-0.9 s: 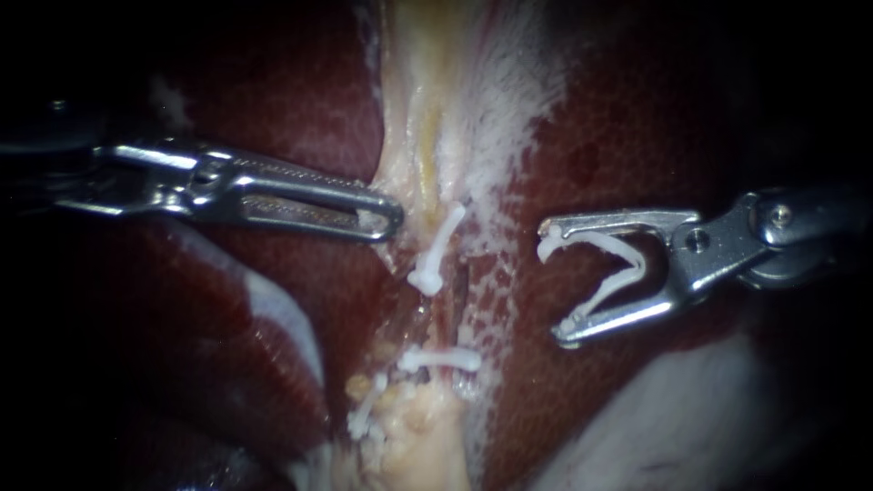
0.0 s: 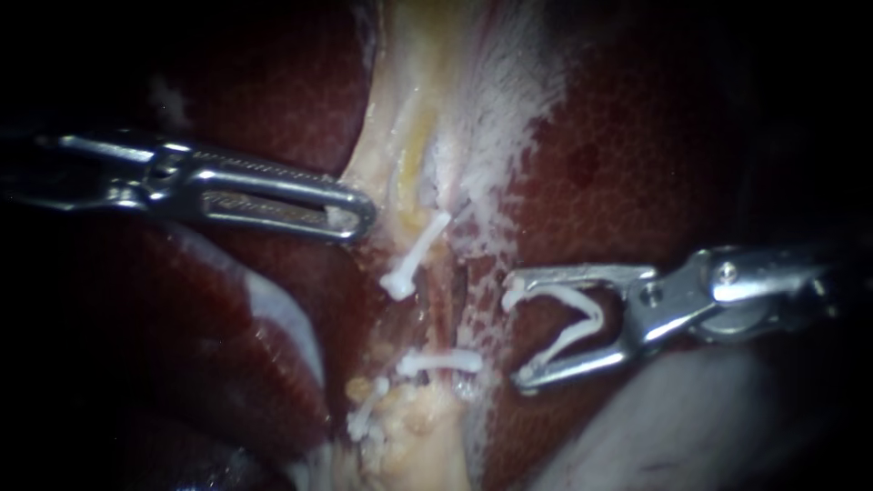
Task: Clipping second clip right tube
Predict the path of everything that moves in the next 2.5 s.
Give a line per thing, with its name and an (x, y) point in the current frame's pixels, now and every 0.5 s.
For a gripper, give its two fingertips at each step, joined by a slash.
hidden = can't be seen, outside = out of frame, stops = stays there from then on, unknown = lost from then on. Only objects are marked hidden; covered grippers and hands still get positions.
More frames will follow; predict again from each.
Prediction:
white surgical clip: (557, 325) (488, 357) (444, 364) (414, 375) (404, 367) (413, 362)
pale gallbladder tissue: (415, 130) (383, 136) stops
left gripper: (374, 222)/(371, 209) (300, 198)/(299, 183) (297, 205)/(295, 188) stops
right gripper: (507, 280)/(518, 387) (443, 321)/(450, 411) (404, 332)/(409, 419) (376, 346)/(379, 430) (367, 346)/(364, 403) (376, 353)/(372, 387)

